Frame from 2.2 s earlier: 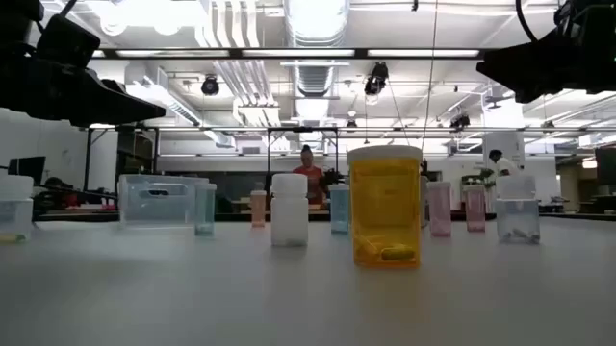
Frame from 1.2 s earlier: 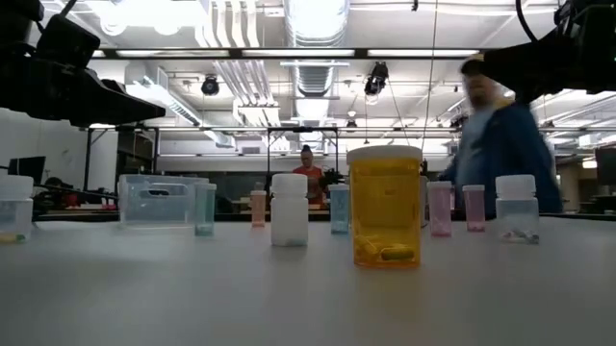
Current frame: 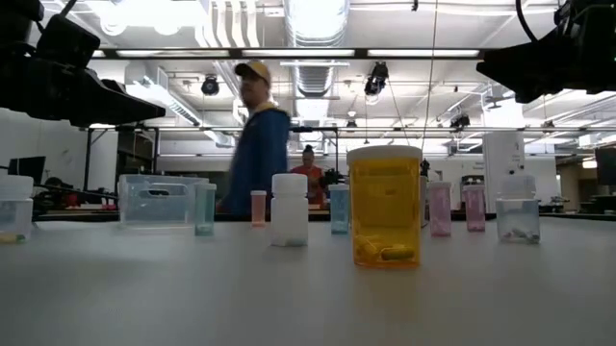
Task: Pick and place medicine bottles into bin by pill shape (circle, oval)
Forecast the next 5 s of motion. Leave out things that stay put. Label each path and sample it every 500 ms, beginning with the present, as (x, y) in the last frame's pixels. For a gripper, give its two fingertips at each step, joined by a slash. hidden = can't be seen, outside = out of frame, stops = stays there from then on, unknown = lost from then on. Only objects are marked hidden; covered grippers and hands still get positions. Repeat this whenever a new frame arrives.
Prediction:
robot's left gripper: (162, 125)/(153, 127) (163, 119)/(155, 120) (166, 49)/(159, 29) (162, 37)/(159, 21) (164, 28)/(162, 10) (194, 32)/(194, 14) (227, 71)/(231, 60) (225, 131)/(225, 126) (199, 182)/(191, 185) (208, 186)/(201, 189) (208, 190)/(202, 194)
robot's right gripper: (488, 67)/(480, 74) (488, 65)/(480, 75) (486, 59)/(480, 82) (484, 63)/(479, 85) (481, 68)/(479, 82) (480, 71)/(482, 83) (488, 35)/(489, 47) (497, 11)/(498, 24) (494, 17)/(496, 27) stops

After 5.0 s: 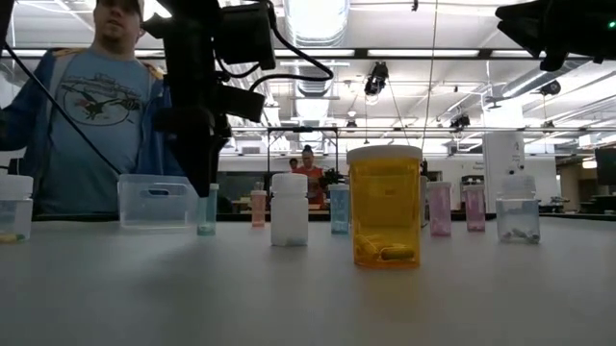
teal pill vial: (207, 210) (207, 203) (210, 152) (197, 134) (176, 159) (175, 186) (176, 199) (173, 200) (171, 201) stops
robot's left gripper: (208, 190)/(202, 194) (206, 191)/(203, 193) (214, 132)/(211, 131) (190, 115)/(191, 115) (171, 148)/(174, 149) (171, 179)/(175, 180) (172, 185)/(177, 187) (167, 190)/(172, 192) (164, 193)/(169, 194) (161, 193)/(168, 195) (151, 177)/(160, 180)

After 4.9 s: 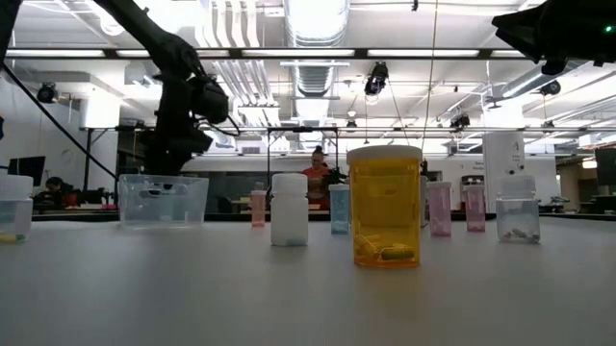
white pill bottle: (289, 210) (289, 210) (289, 210) (289, 210) (289, 210) (289, 210) (289, 210) (289, 210) (289, 210) (288, 200) (286, 183)
robot's left gripper: (154, 184)/(163, 187) (179, 134)/(189, 131) (250, 62)/(250, 45) (234, 90)/(226, 77) (224, 54)/(215, 51) (208, 46)/(200, 45) stops
robot's right gripper: (491, 27)/(494, 34) (485, 23)/(487, 34) (444, 27)/(445, 38) (386, 32)/(390, 42) (330, 62)/(339, 70) (296, 80)/(302, 87) (283, 132)/(286, 140) (274, 171)/(280, 174) (271, 197)/(277, 196) stops

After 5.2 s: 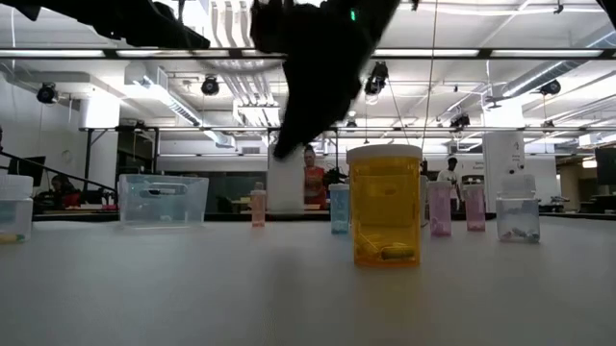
white pill bottle: (286, 177) (317, 102) (358, 133) hidden hidden hidden hidden hidden hidden hidden hidden
robot's left gripper: (209, 46)/(202, 45) (210, 42)/(203, 41) (210, 42)/(203, 41) (210, 44)/(203, 43) (211, 41)/(204, 41) (211, 41)/(205, 40) (211, 41)/(205, 40) (223, 48)/(218, 48) (233, 80)/(231, 72) (235, 101)/(237, 85) (72, 141)/(55, 130)
robot's right gripper: (268, 159)/(273, 163) (311, 83)/(317, 89) (357, 136)/(365, 138) (369, 175)/(378, 175) (373, 191)/(382, 191) (369, 189)/(383, 188) (355, 141)/(368, 142) (345, 86)/(354, 94) (356, 53)/(357, 63) outside/(398, 12) (406, 0)/(401, 12)

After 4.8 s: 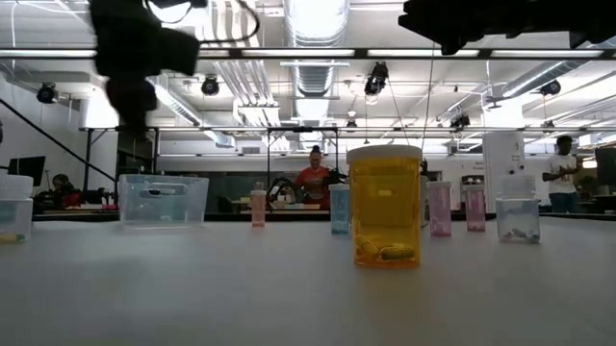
clear pill bottle with white cap: (11, 210) (11, 210) (11, 210) (11, 210) (18, 204) (152, 183) (240, 200) (248, 208) stops
robot's left gripper: (135, 140)/(133, 124) (52, 126)/(17, 116) (27, 154)/outside (18, 185)/outside (11, 186)/outside (139, 174)/(133, 167) (228, 189)/(224, 188) (239, 196)/(234, 198) (246, 135)/(235, 134) (253, 58)/(244, 53) (232, 11)/(227, 10)
robot's right gripper: outside/(401, 11) (406, 1)/(401, 13) (406, 2)/(401, 14) (406, 5)/(401, 17) (405, 6)/(401, 17) (405, 5)/(401, 17) (405, 7)/(400, 18) (405, 9)/(400, 20) (384, 49)/(384, 56) (315, 96)/(318, 101) (267, 139)/(274, 141)

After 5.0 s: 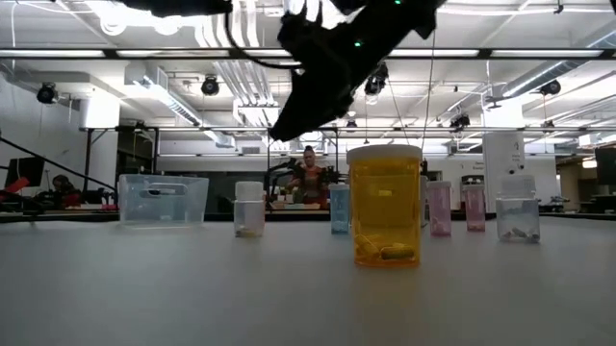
clear pill bottle with white cap: (249, 210) (249, 210) (249, 209) (260, 191) (290, 146) hidden hidden hidden hidden hidden hidden
robot's left gripper: (232, 11)/(227, 10) (213, 11)/(208, 11) (208, 6)/(203, 5) (209, 8)/(204, 7) (210, 8)/(205, 7) (210, 8)/(205, 8) (211, 8)/(207, 7) (216, 12)/(211, 13) (216, 13)/(211, 15) (225, 16)/(221, 18) (248, 51)/(245, 51)
robot's right gripper: (267, 139)/(274, 141) (234, 184)/(250, 182) (236, 195)/(246, 193) (238, 196)/(245, 195) (276, 129)/(282, 132) (356, 143)/(365, 144) (370, 180)/(380, 182) (369, 198)/(380, 198) (369, 181)/(384, 182) (368, 119)/(381, 125) (386, 81)/(392, 92)

